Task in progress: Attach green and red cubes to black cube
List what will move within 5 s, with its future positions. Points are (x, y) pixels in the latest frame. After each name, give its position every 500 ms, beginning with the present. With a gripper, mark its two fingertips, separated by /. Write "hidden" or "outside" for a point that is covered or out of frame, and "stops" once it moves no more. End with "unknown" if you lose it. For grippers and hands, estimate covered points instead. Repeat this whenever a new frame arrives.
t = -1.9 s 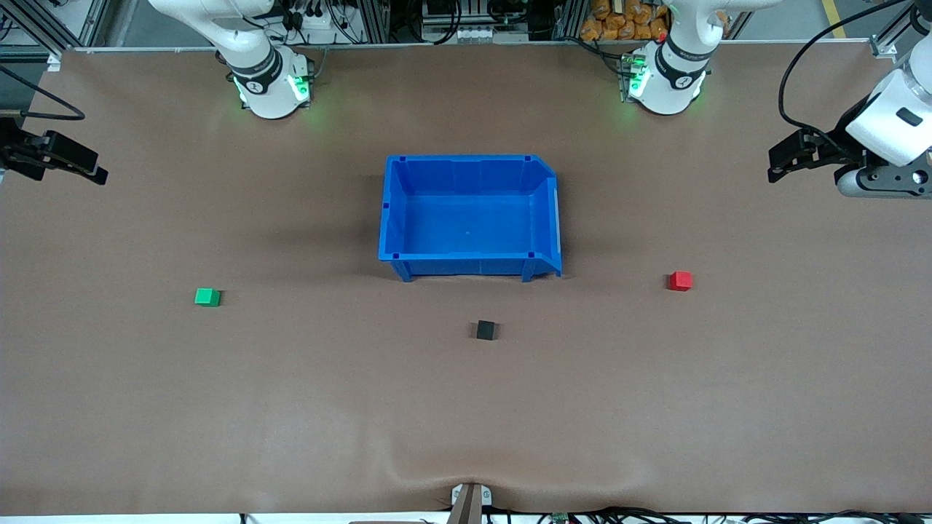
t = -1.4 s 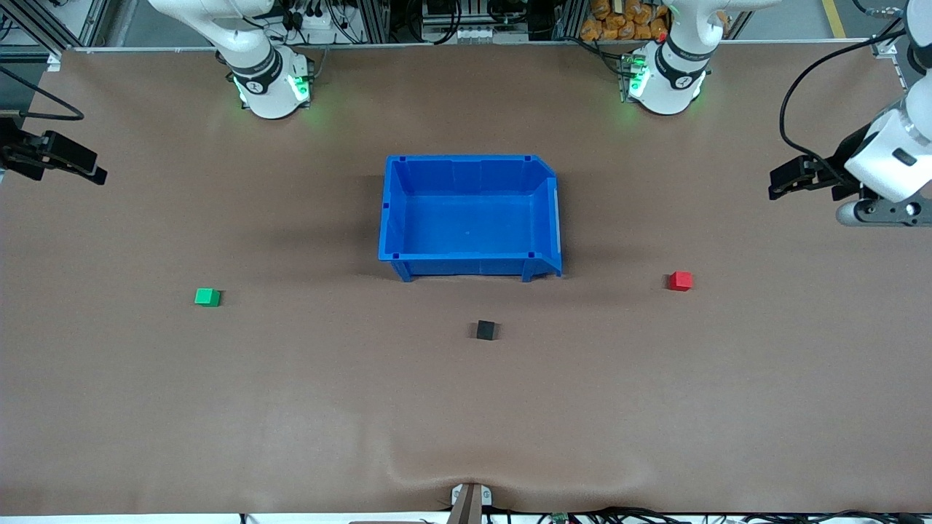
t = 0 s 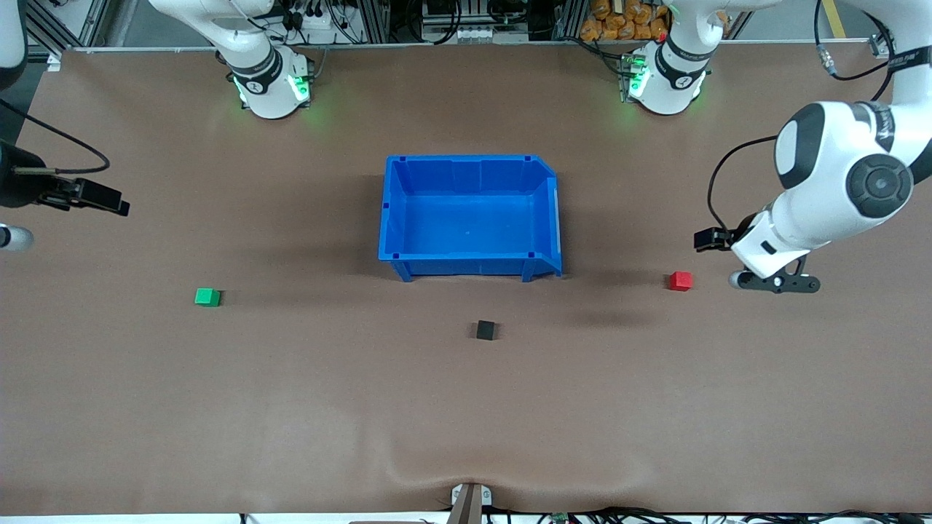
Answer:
red cube: (680, 281) (680, 281) (680, 281) (680, 281) hidden hidden hidden (674, 288) (669, 293) (662, 300) (653, 309)
robot's left gripper: (703, 252)/(750, 255) (691, 259)/(736, 262) (678, 267)/(720, 270) (666, 275)/(706, 278) (659, 282)/(697, 286) (657, 284)/(695, 289) (665, 286)/(687, 289) (671, 293)/(687, 295) (668, 301)/(684, 299) (663, 310)/(679, 303) (657, 319)/(670, 308)
robot's right gripper: (72, 205)/(126, 210) (88, 226)/(139, 231) (105, 248)/(153, 254) (123, 264)/(168, 271) (139, 277)/(182, 284) (147, 287)/(187, 295) (166, 296)/(203, 304) (175, 297)/(211, 304) (188, 301)/(218, 305) (200, 300)/(215, 301) (199, 301)/(214, 304)

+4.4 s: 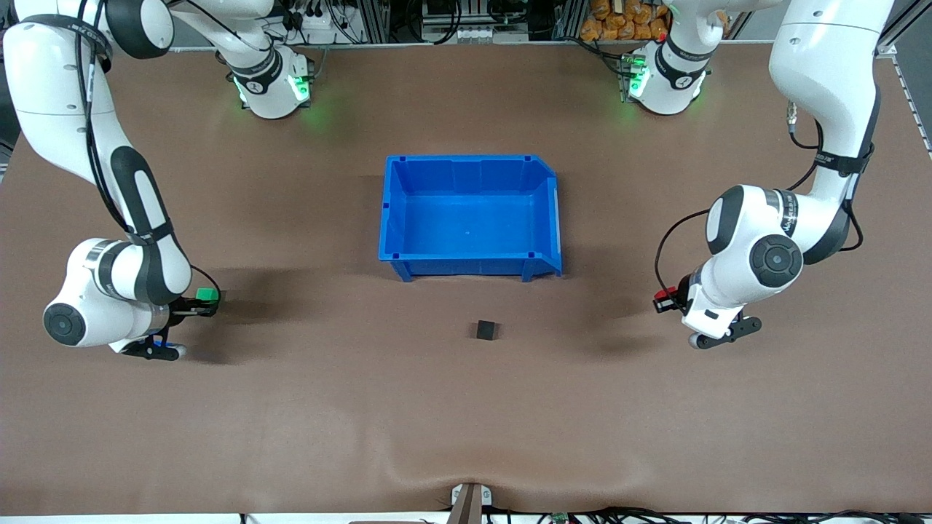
green cube: (208, 297) (207, 298) (214, 301) (239, 305) (265, 309) (291, 316) (319, 322) (357, 326) (393, 328) (425, 327) (447, 326)
red cube: (663, 298) (654, 309) (645, 316) (640, 320) (635, 324) (632, 325) (627, 327) (606, 330) (570, 328) (542, 329) (531, 332)
robot's left gripper: (664, 309)/(680, 303) (658, 318)/(671, 307) (651, 324)/(661, 311) (646, 330)/(654, 316) (642, 334)/(649, 319) (641, 334)/(647, 318) (636, 335)/(641, 319) (611, 338)/(613, 321) (572, 334)/(573, 317) (546, 336)/(547, 319) (541, 340)/(541, 323)
robot's right gripper: (200, 299)/(215, 301) (199, 302)/(214, 304) (205, 300)/(220, 306) (223, 302)/(235, 311) (258, 305)/(268, 319) (290, 306)/(297, 322) (315, 316)/(320, 333) (354, 321)/(357, 338) (390, 320)/(392, 338) (422, 320)/(423, 337) (445, 321)/(446, 338)

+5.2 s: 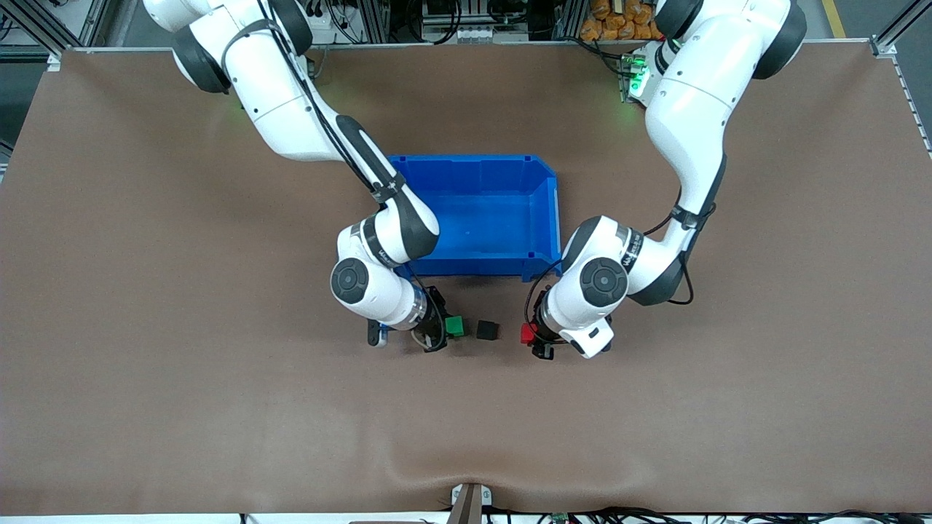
red cube: (529, 333) (515, 335) (506, 334) (503, 331) stops
robot's left gripper: (536, 341)/(537, 324) (521, 343)/(522, 327) (513, 339)/(514, 324) (511, 338)/(512, 323) (506, 335)/(507, 320) (503, 335)/(505, 319) (518, 354)/(520, 319) (595, 356)/(599, 316) (672, 334)/(686, 296) (706, 292)/(732, 259) (761, 249)/(799, 226)
robot's right gripper: (450, 319)/(451, 336) (462, 318)/(463, 334) (462, 313)/(462, 338) (459, 308)/(459, 344) (443, 322)/(442, 361) (421, 339)/(417, 380) (388, 350)/(390, 391) (325, 349)/(337, 389) (287, 337)/(307, 374) (234, 324)/(261, 357) (183, 301)/(221, 325)

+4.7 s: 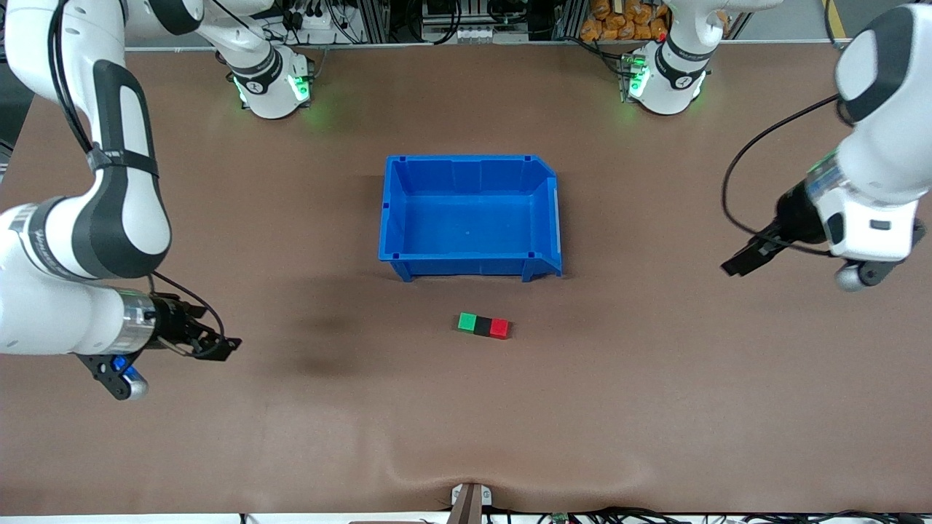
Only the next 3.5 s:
robot's left gripper: (735, 271)/(767, 242) (761, 235)/(804, 218) (786, 209)/(838, 206) (777, 190)/(833, 196) (786, 187)/(843, 192) stops
robot's right gripper: (204, 313)/(237, 343) (163, 286)/(206, 306) (110, 258)/(158, 271) (80, 228)/(131, 239) (61, 205)/(114, 216) (32, 187)/(84, 194) (53, 169)/(105, 174) (32, 167)/(92, 173)

